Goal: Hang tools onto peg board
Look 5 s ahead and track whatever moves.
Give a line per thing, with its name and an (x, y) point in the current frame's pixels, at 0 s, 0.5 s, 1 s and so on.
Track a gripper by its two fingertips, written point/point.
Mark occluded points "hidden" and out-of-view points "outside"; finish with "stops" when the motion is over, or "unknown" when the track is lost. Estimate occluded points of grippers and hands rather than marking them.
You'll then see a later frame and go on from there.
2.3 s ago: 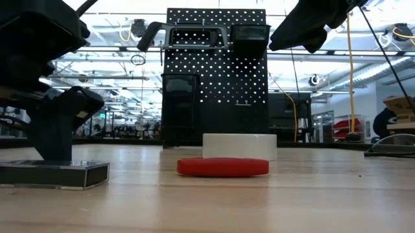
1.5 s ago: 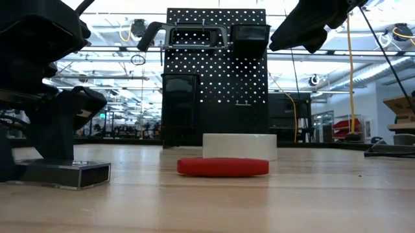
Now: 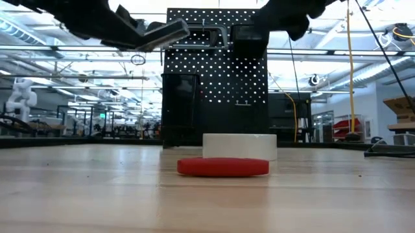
clear plastic case with black insert: (162, 36) (167, 35) (173, 34) (182, 22) (193, 6) (208, 3) (211, 6) (213, 7) (213, 9) hidden hidden
robot's left gripper: (149, 45)/(142, 41) (160, 37)/(157, 38) (165, 36)/(165, 39) (172, 21)/(173, 24) (186, 8)/(187, 12) (200, 5)/(201, 9) (202, 7)/(204, 10) (202, 6)/(204, 11) (196, 4)/(200, 12) (175, 10)/(178, 15) (159, 29)/(160, 30)
robot's right gripper: (253, 21)/(252, 28) (237, 18)/(239, 28) (228, 23)/(233, 40) (221, 8)/(227, 30) outside/(222, 12) outside/(222, 12) outside/(222, 9) (220, 1)/(221, 5) (221, 3)/(222, 6) outside outside

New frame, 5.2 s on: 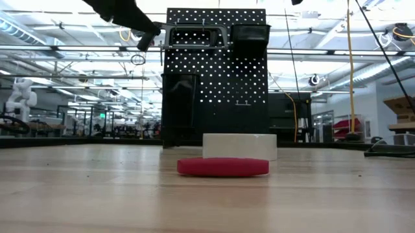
clear plastic case with black insert: hidden hidden (257, 1) (250, 17) (249, 20) (248, 23) (247, 26) hidden hidden hidden hidden
robot's left gripper: (160, 34)/(160, 34) (170, 23)/(168, 17) (170, 21)/(168, 16) (170, 22)/(168, 16) (170, 22)/(168, 16) (170, 22)/(168, 16) (170, 23)/(168, 18) (170, 24)/(168, 18) (170, 24)/(167, 19) (168, 28)/(162, 23) (164, 37)/(158, 30)
robot's right gripper: outside outside outside (254, 10)/(255, 12) (253, 16)/(255, 17) (249, 21)/(251, 23) (246, 16)/(249, 19) (245, 15)/(250, 20) (244, 10)/(250, 16) outside/(254, 8) (253, 9)/(255, 19)

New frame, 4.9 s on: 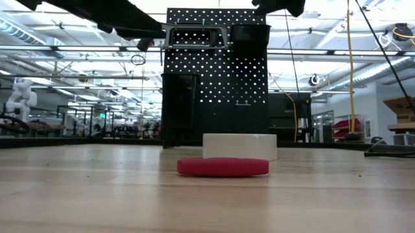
robot's left gripper: (165, 36)/(160, 28) (161, 40)/(153, 31) (161, 41)/(153, 30) (159, 44)/(151, 34) (159, 44)/(150, 34) (159, 44)/(150, 34) (159, 43)/(151, 34) (159, 45)/(151, 35) (161, 53)/(153, 45) stops
robot's right gripper: (253, 5)/(255, 14) (271, 47)/(273, 55) (303, 78)/(305, 84) (351, 72)/(354, 84) (398, 70)/(402, 82) outside outside outside outside outside outside

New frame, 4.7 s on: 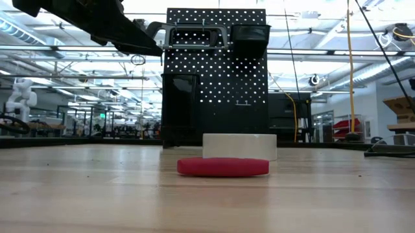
robot's left gripper: (161, 53)/(153, 45) (162, 50)/(155, 42) (162, 51)/(155, 42) (162, 51)/(154, 42) (162, 51)/(154, 42) (162, 51)/(154, 43) (165, 51)/(156, 40) (177, 65)/(168, 53) (178, 67)/(168, 56) (178, 68)/(168, 57) (183, 52)/(173, 39)

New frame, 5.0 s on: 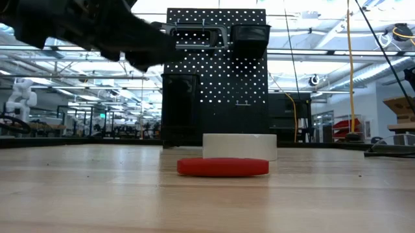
robot's left gripper: (183, 52)/(173, 39) outside outside outside outside outside outside (351, 99)/(356, 125) (254, 61)/(255, 74) (238, 61)/(237, 72) (238, 60)/(237, 71)

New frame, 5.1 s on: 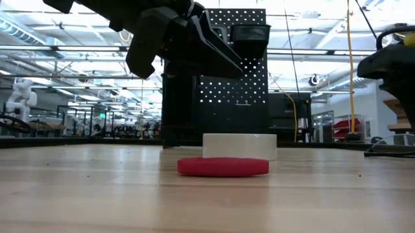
flat translucent plastic tool: hidden (411, 163) (406, 163) (406, 163) (408, 162) (396, 147) (366, 112) (330, 71) (293, 30) (264, 4) (235, 10)
robot's left gripper: (238, 60)/(237, 71) (238, 60)/(237, 71) (238, 60)/(237, 71) (238, 60)/(237, 71) (239, 60)/(237, 71) (239, 59)/(238, 70) (240, 28)/(238, 26) (223, 10)/outside (207, 6)/outside outside outside
robot's right gripper: outside outside (413, 147)/outside outside outside (414, 155)/outside (327, 89)/(346, 105) (288, 36)/(295, 52) outside outside outside

